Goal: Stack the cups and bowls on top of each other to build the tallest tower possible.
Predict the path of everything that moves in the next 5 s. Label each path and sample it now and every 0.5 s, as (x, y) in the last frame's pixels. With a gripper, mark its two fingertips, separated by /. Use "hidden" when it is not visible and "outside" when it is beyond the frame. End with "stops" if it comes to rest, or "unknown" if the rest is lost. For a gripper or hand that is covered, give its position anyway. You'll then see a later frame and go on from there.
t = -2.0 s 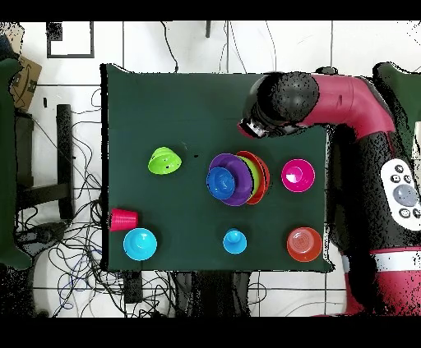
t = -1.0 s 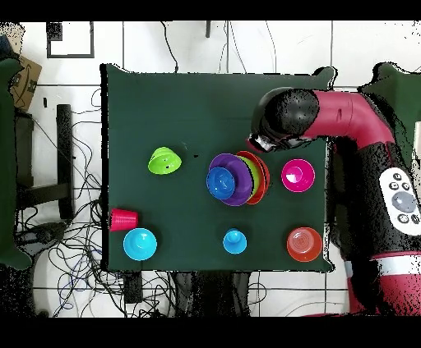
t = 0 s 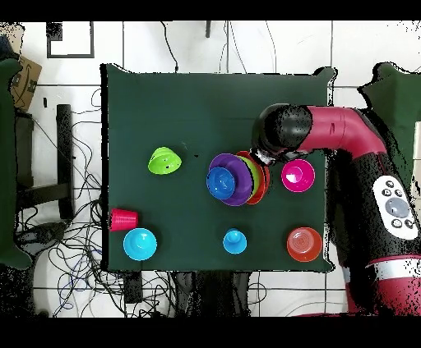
gripper: (260, 158)/(269, 148) (253, 162)/(261, 151) (249, 166)/(257, 156) (251, 167)/(259, 157) (253, 167)/(261, 157) (253, 167)/(261, 157) (253, 167)/(261, 157) (254, 167)/(262, 157) (257, 167)/(265, 158) (265, 168)/(273, 158) (263, 169)/(271, 159)

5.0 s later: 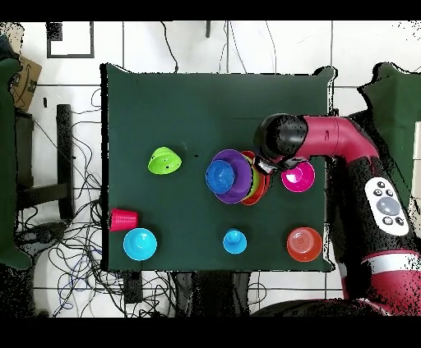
small dark blue bowl: (220, 177) (219, 177) (220, 186) (220, 182) (222, 179) (226, 174) (233, 165) (232, 172) (243, 156) (251, 151) (248, 152)
large purple bowl: (231, 176) (230, 177) (230, 182) (230, 180) (232, 177) (237, 174) (243, 169) (242, 174) (251, 164) (256, 160) (253, 162)
large green bowl: (240, 177) (239, 178) (241, 181) (240, 179) (241, 178) (245, 177) (251, 175) (249, 179) (254, 172) stops
large red bowl: (248, 178) (248, 178) (249, 179) (249, 179) (250, 178) (253, 178) stops
gripper: (263, 169)/(271, 159) (259, 172)/(267, 162) (261, 172)/(269, 163) (262, 174)/(270, 164) (264, 175)/(272, 166) (272, 179)/(281, 170) (278, 177)/(287, 168) (276, 172)/(284, 164) (279, 177)/(287, 168) (278, 181)/(287, 173) (277, 180)/(285, 172)

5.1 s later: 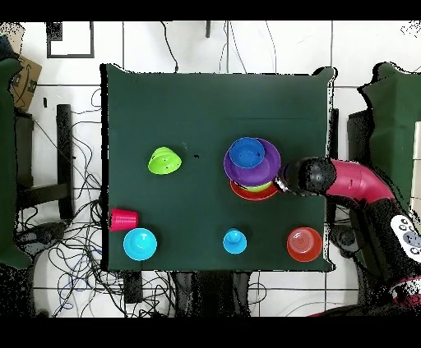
small dark blue bowl: (247, 153) (239, 155) (236, 154) (241, 151) (240, 150) (236, 152) (239, 154) (243, 155) (246, 159) (247, 163) (246, 164)
large purple bowl: (252, 162) (247, 164) (243, 162) (246, 160) (245, 160) (241, 161) (243, 164) (247, 166) (249, 170) (250, 175) (249, 175)
large green bowl: (253, 173) (250, 173) (247, 171) (247, 170) (246, 170) (243, 172) (244, 174) (246, 174) (249, 177) (250, 181) (249, 181)
large red bowl: (255, 178) (253, 179) (251, 177) (250, 176) (248, 176) (244, 177) (245, 179) (246, 181) (248, 184) (249, 188) (249, 188)
gripper: (276, 180)/(284, 172) (273, 178)/(282, 169) (271, 179)/(280, 170) (272, 179)/(280, 170) (268, 180)/(276, 171) (266, 183)/(274, 173) (266, 188)/(275, 179) (267, 191)/(277, 183) (269, 195)/(278, 186) stops

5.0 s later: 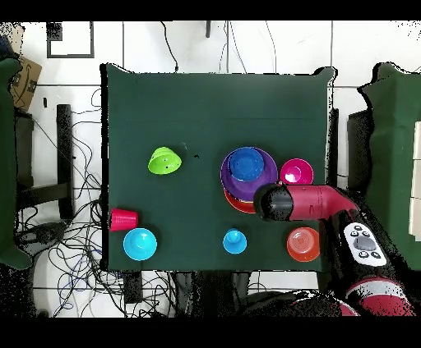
small dark blue bowl: (246, 164) (247, 165) (248, 166) (247, 168) (247, 173) (247, 180) (246, 182) (247, 182) (248, 181) (245, 176) (237, 167)
large purple bowl: (249, 175) (250, 175) (250, 176) (249, 178) (249, 182) (249, 187) (248, 188) (248, 188) (249, 188) (246, 184) (241, 176)
large green bowl: (249, 181) (250, 181) (250, 182) (250, 184) (250, 187) (250, 191) (249, 192) (249, 192) (249, 192) (247, 189) (244, 183)
gripper: (269, 197)/(278, 188) (270, 197)/(279, 189) (271, 197)/(280, 189) (270, 199)/(279, 191) (269, 200)/(278, 192) (266, 203)/(276, 196) (265, 203)/(275, 197) (264, 203)/(275, 197) (263, 203)/(273, 198) (260, 200)/(271, 195) (259, 195)/(270, 190)

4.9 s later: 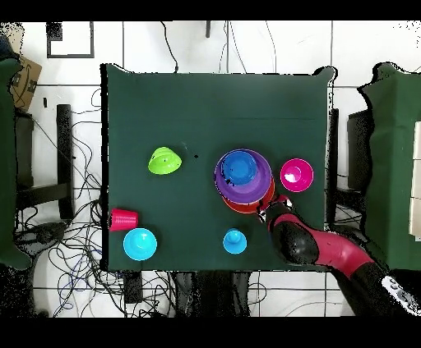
small dark blue bowl: (238, 168) (231, 165) (222, 174) (219, 179) (220, 179) (225, 184) (228, 188) stops
large purple bowl: (243, 177) (234, 173) (225, 182) (221, 186) (222, 186) (226, 190) (229, 195) stops
large green bowl: (245, 183) (237, 180) (228, 186) (223, 189) (224, 189) (228, 193) (231, 198) stops
large red bowl: (248, 188) (240, 185) (230, 189) (226, 191) (226, 191) (230, 195) (233, 200) stops
gripper: (260, 195)/(271, 190) (247, 195)/(258, 189) (238, 199)/(249, 193) (235, 199)/(245, 193) (235, 200)/(245, 194) (238, 205)/(249, 199) (241, 210)/(251, 205) (241, 213)/(251, 207) (246, 216)/(257, 209) (252, 215)/(262, 209) (253, 213)/(264, 207)

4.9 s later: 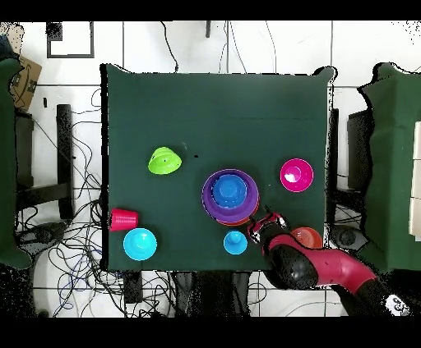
gripper: (252, 213)/(263, 207) (260, 215)/(272, 209) (266, 217)/(278, 211) (276, 217)/(288, 211) (301, 224)/(314, 219) (310, 201)/(324, 195) (308, 198)/(321, 189) (307, 206)/(318, 195) (307, 208)/(316, 196) (297, 206)/(305, 195) (298, 205)/(306, 194)

